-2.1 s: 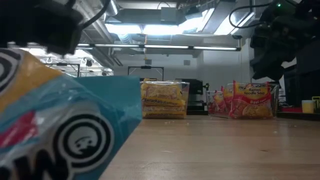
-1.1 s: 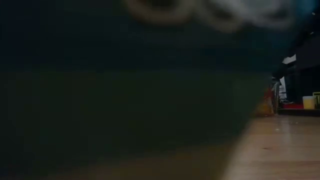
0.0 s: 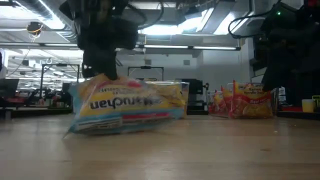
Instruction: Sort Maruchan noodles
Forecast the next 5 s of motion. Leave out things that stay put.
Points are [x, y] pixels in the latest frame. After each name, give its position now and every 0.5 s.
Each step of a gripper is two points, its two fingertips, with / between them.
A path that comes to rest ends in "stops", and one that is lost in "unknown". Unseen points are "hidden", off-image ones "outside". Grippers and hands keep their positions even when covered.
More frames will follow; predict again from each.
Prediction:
blue and yellow Maruchan ramen packet: [126, 106] [74, 107] [77, 109] [77, 109] [81, 109] [94, 108] [133, 107] [132, 107] [132, 107] [130, 107] [128, 91]
robot's left gripper: [115, 78]/[115, 78] [68, 84]/[68, 83] [75, 82]/[78, 75] [31, 81]/[33, 75] [30, 91]/[30, 91] [26, 108]/[26, 108] [134, 65]/[135, 65] [137, 88]/[138, 87] [134, 92]/[136, 83] [125, 109]/[129, 99] [122, 113]/[124, 108]

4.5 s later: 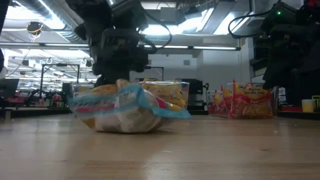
blue and yellow Maruchan ramen packet: [130, 107] [128, 91] [126, 75] [116, 65] [98, 66] [95, 79] [93, 92] stops
robot's left gripper: [125, 109]/[129, 99] [122, 113]/[124, 108] [133, 61]/[133, 61] [120, 36]/[120, 36] [97, 48]/[97, 48] [98, 65]/[98, 65] [89, 83]/[89, 83] [89, 86]/[89, 87] [99, 65]/[102, 65] [76, 48]/[78, 45] [65, 40]/[66, 35]
robot's right gripper: [263, 81]/[263, 89] [263, 81]/[263, 89] [263, 81]/[263, 89] [263, 81]/[263, 89] [263, 81]/[263, 89] [263, 81]/[263, 89] [263, 81]/[264, 89] [264, 81]/[264, 89] [264, 81]/[264, 89] [243, 54]/[241, 65] [245, 4]/[236, 15]

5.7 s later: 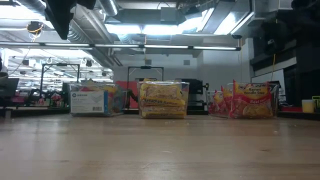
robot's left gripper: [65, 39]/[66, 35] [67, 39]/[67, 34] [67, 39]/[68, 34] [99, 34]/[101, 31] [100, 17]/[95, 10] [84, 24]/[77, 18] [83, 36]/[77, 31] stops
robot's right gripper: [276, 15]/[261, 25] [268, 32]/[258, 39] [267, 35]/[257, 42] stops

